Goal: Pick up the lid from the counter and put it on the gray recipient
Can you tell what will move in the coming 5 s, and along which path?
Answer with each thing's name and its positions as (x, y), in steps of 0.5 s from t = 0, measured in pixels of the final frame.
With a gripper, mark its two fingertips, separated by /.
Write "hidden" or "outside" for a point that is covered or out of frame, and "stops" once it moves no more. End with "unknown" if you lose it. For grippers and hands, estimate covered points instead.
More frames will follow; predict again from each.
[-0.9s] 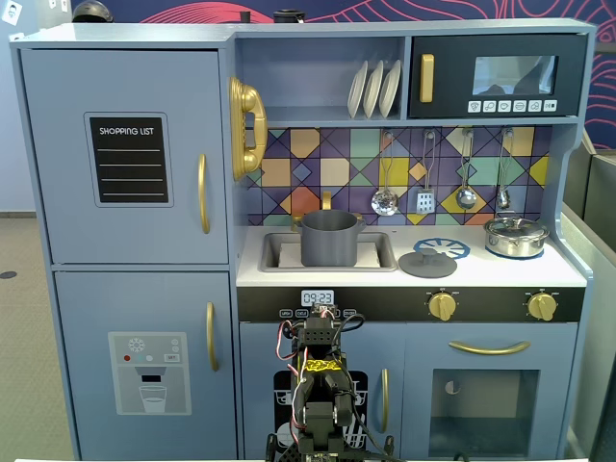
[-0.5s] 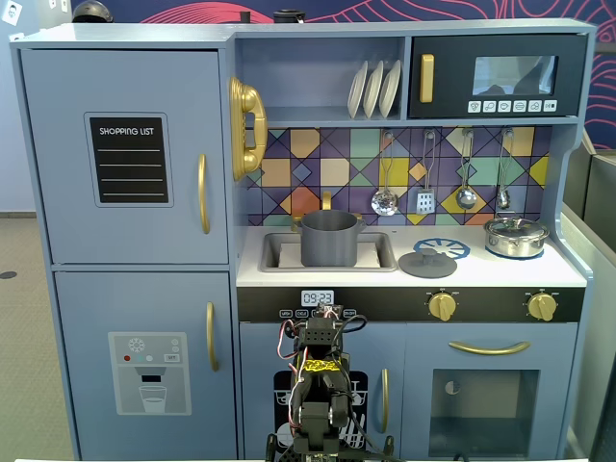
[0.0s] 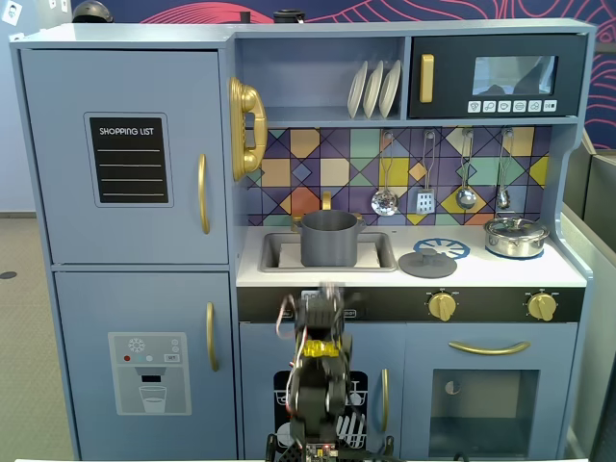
gray pot lid: (427, 264) (427, 264) (427, 264) (427, 264) (428, 264) (432, 264) (439, 264) (417, 240) (362, 211) (335, 213) (330, 218)
black robot gripper: (323, 313)/(331, 313) (338, 250)/(348, 251) (374, 257)/(389, 259) (411, 263)/(429, 267) (419, 259)/(438, 262) (427, 256)/(443, 258) (433, 256)/(443, 258) (411, 232)/(421, 234) (356, 203)/(367, 204) (328, 204)/(340, 204) (323, 209)/(335, 209)

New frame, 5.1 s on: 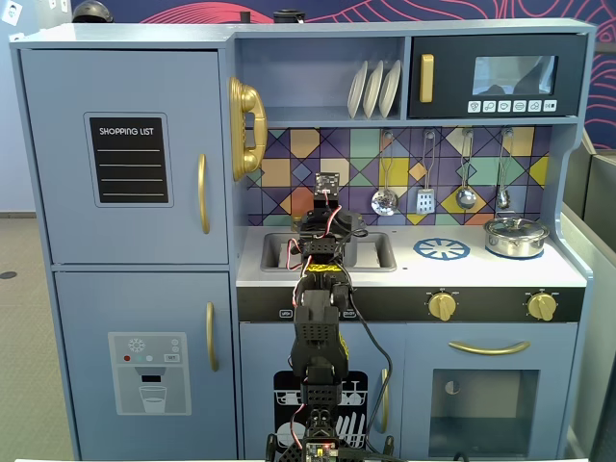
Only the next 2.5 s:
black robot gripper: (322, 210)/(335, 210) (322, 213)/(341, 213) (320, 250)/(337, 250) (318, 310)/(325, 310) (321, 337)/(326, 337) (321, 338)/(327, 338)

